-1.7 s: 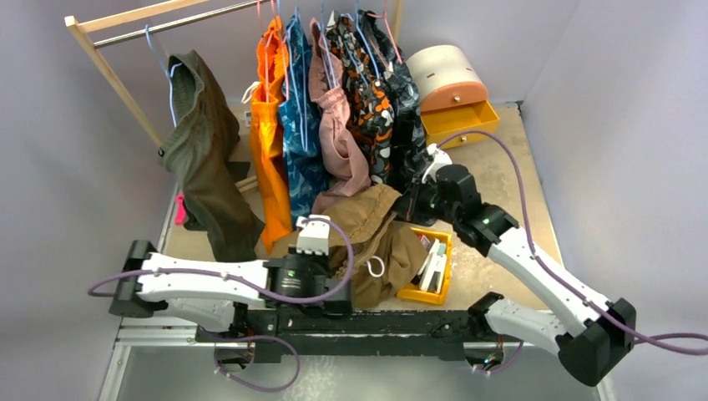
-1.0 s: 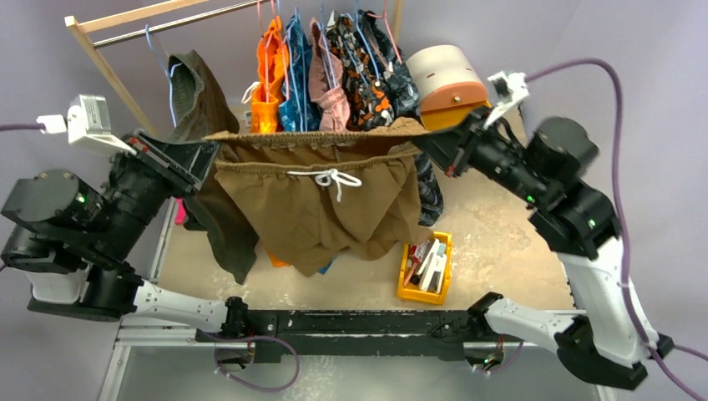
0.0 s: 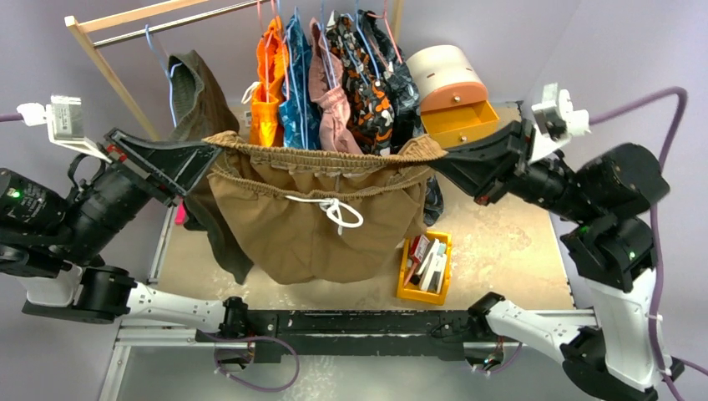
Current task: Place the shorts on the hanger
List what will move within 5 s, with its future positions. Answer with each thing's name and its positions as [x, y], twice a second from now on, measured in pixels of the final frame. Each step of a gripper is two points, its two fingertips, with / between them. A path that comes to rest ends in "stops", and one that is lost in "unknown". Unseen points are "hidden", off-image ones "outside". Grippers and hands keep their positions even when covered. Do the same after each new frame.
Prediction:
brown drawstring shorts: [319, 208] [328, 235] [336, 256] [346, 218] [353, 214] [355, 241] [357, 250] stops
robot's left gripper: [222, 141]/[222, 141] [296, 193]/[297, 193] [298, 202]/[299, 202] [287, 146]/[288, 146] [274, 162]/[275, 163] [298, 205]/[299, 205] [294, 232]/[294, 232] [293, 239]/[299, 239] [287, 239]/[299, 237] stops
robot's right gripper: [430, 153]/[430, 153] [398, 171]/[398, 171] [405, 188]/[405, 188] [443, 149]/[443, 149] [434, 177]/[434, 177] [400, 191]/[400, 191] [397, 213]/[397, 213] [387, 215]/[399, 215] [395, 189]/[412, 184] [338, 140]/[354, 131] [301, 79]/[316, 74]

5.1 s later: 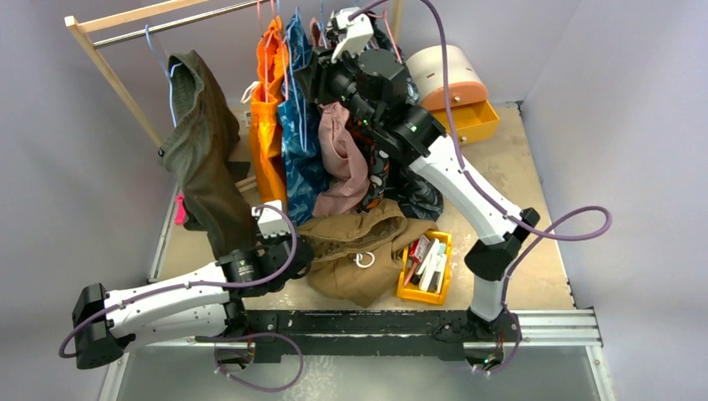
robot's right gripper: [296, 72]/[311, 67] [293, 88]/[303, 85] [302, 82]/[307, 81] [302, 77]/[317, 73] [299, 59]/[316, 53] [292, 72]/[306, 67] [296, 76]/[308, 72] [304, 73]/[316, 69] [302, 78]/[310, 75] [302, 75]/[303, 75] [296, 74]/[296, 74]

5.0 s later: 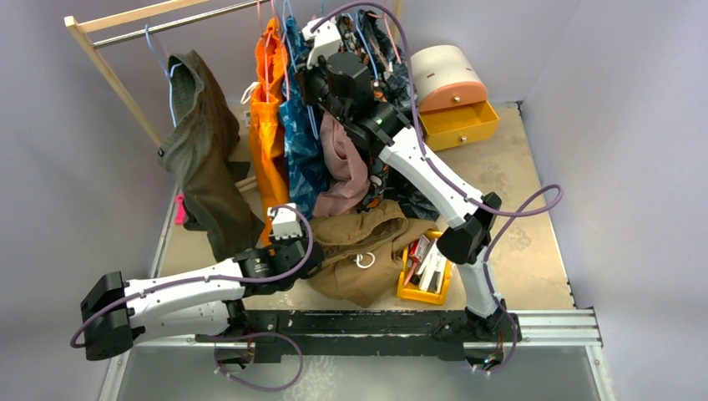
light blue wire hanger: [302, 69] [302, 69] [305, 71] [310, 73] [328, 86] [370, 122] [393, 161] [401, 177] [402, 204] [408, 231] [411, 246]
robot's left gripper: [296, 245]/[306, 244] [296, 245]/[306, 244] [296, 245]/[306, 244] [296, 245]/[306, 244] [296, 246]/[306, 245] [299, 245]/[316, 244] [307, 236]/[332, 239] [303, 226]/[331, 230] [309, 206]/[333, 223] [332, 186]/[351, 216] [361, 184]/[374, 224]
robot's right gripper: [296, 74]/[296, 74] [301, 72]/[301, 72] [303, 77]/[303, 77] [309, 80]/[309, 80] [338, 102]/[338, 102] [396, 151]/[396, 151] [415, 190]/[415, 190] [420, 199]/[420, 199] [418, 225]/[418, 225] [431, 247]/[431, 247] [445, 261]/[445, 261]

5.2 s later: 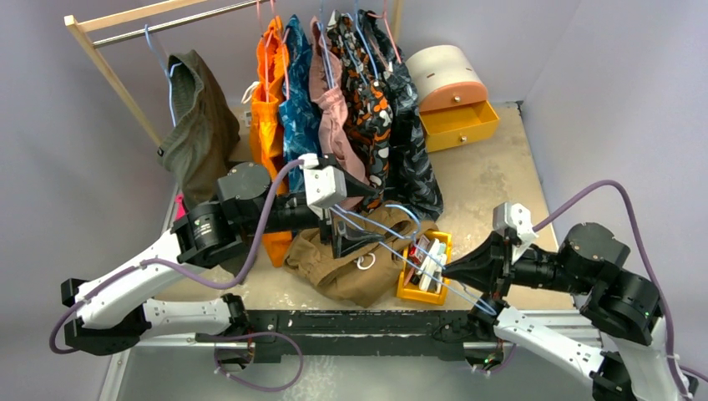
light blue wire hanger: [408, 251] [396, 256] [387, 258] [381, 255] [382, 249] [383, 248] [387, 251] [394, 254] [396, 253] stops
robot's left gripper: [376, 193]/[384, 234] [385, 216]/[385, 250] [384, 239]/[384, 249] [379, 246]/[378, 248] [381, 241]/[381, 242] [382, 240]/[382, 241] [382, 235]/[382, 240] [376, 239]/[376, 244] [377, 242]/[377, 243] stops
robot's right gripper: [440, 267]/[440, 267] [428, 269]/[428, 269] [422, 267]/[422, 267] [416, 270]/[416, 253] [392, 246]/[395, 219] [383, 228]/[386, 212] [378, 227]/[378, 227] [390, 234]/[390, 234] [388, 241]/[388, 230] [387, 239]/[387, 233] [383, 237]/[384, 230]

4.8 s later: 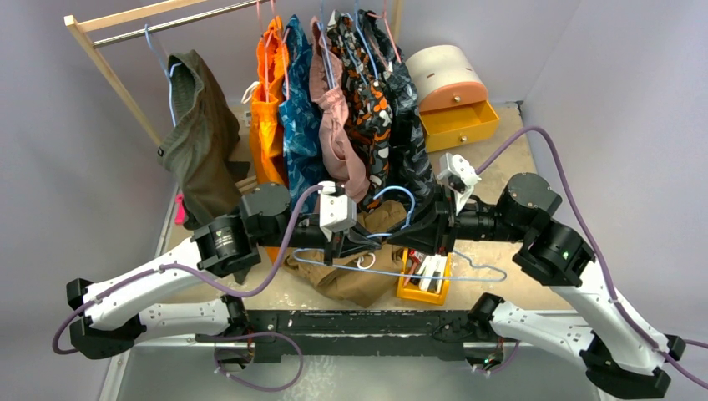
light blue wire hanger: [399, 249] [399, 251] [422, 231] [442, 239] [435, 240] [432, 241] [427, 240] [428, 240] [434, 233] [428, 252] [419, 252]
robot's left gripper: [381, 243]/[381, 244] [381, 243]/[381, 244] [330, 198]/[346, 224] [320, 230]/[343, 235] [317, 247]/[340, 250] [308, 271]/[336, 279] [299, 279]/[328, 284] [307, 266]/[311, 266] [311, 240]/[312, 240] [311, 227]/[312, 227] [313, 227]/[314, 227]
robot's right gripper: [385, 237]/[385, 232] [382, 233]/[382, 233] [408, 205]/[408, 205] [436, 208]/[436, 208] [423, 211]/[424, 210] [420, 212]/[420, 212] [417, 210]/[417, 210] [417, 213]/[417, 213] [425, 207]/[425, 207] [413, 233]/[413, 233] [399, 231]/[399, 231]

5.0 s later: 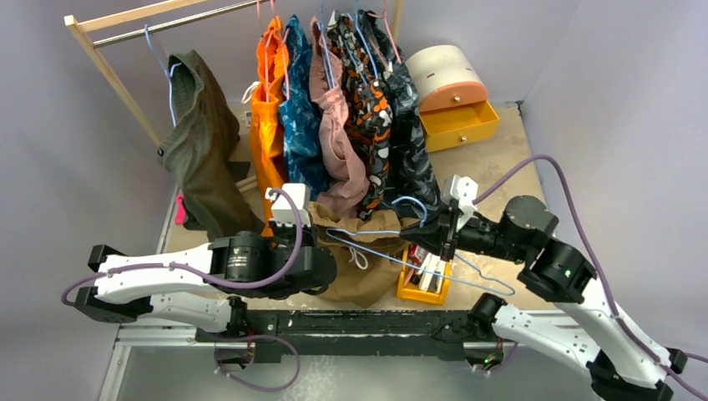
brown drawstring shorts: [352, 251] [350, 251] [348, 239] [350, 216] [352, 215] [350, 227] [350, 228] [351, 232] [345, 237] stops
light blue wire hanger: [418, 251] [390, 235] [381, 225] [395, 215] [393, 211] [392, 227] [385, 225] [386, 232] [387, 233] [391, 232] [395, 230]
robot's left gripper: [314, 227]/[315, 227] [341, 221]/[342, 221] [356, 214]/[357, 214] [377, 197]/[378, 198] [404, 165]/[405, 165] [385, 202]/[386, 202] [386, 198]/[387, 198] [374, 201]/[391, 206] [369, 202]/[399, 213] [331, 194]/[359, 204] [309, 180]/[336, 195]
robot's right gripper: [398, 231]/[399, 230] [373, 215]/[373, 215] [370, 203]/[370, 203] [391, 202]/[391, 201] [405, 173]/[405, 172] [387, 207]/[387, 207] [381, 203]/[381, 203] [383, 210]/[383, 209] [382, 211]/[382, 211] [397, 207]/[397, 207] [411, 213]/[411, 213]

